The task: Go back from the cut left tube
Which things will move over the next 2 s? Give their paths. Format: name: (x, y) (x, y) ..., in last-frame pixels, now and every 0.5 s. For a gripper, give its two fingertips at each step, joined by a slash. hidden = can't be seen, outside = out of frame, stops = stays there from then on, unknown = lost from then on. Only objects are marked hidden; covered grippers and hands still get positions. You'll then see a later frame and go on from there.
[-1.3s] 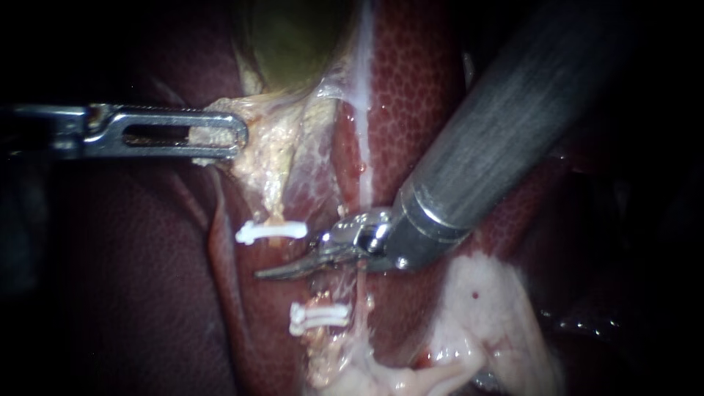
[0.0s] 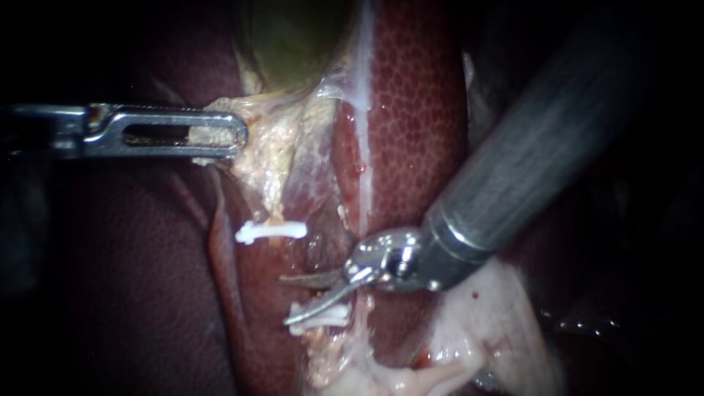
gallbladder with clipped duct: (282, 97) (282, 97) (284, 97) (294, 98) (307, 99)
left gripper: (246, 134)/(243, 140) (246, 134)/(243, 140) (251, 135)/(247, 140) (274, 140)/(271, 145) (308, 148)/(305, 154)
right gripper: (279, 278)/(285, 322) (352, 240)/(363, 291) (402, 206)/(414, 262) (420, 194)/(435, 252) (420, 194)/(435, 252)

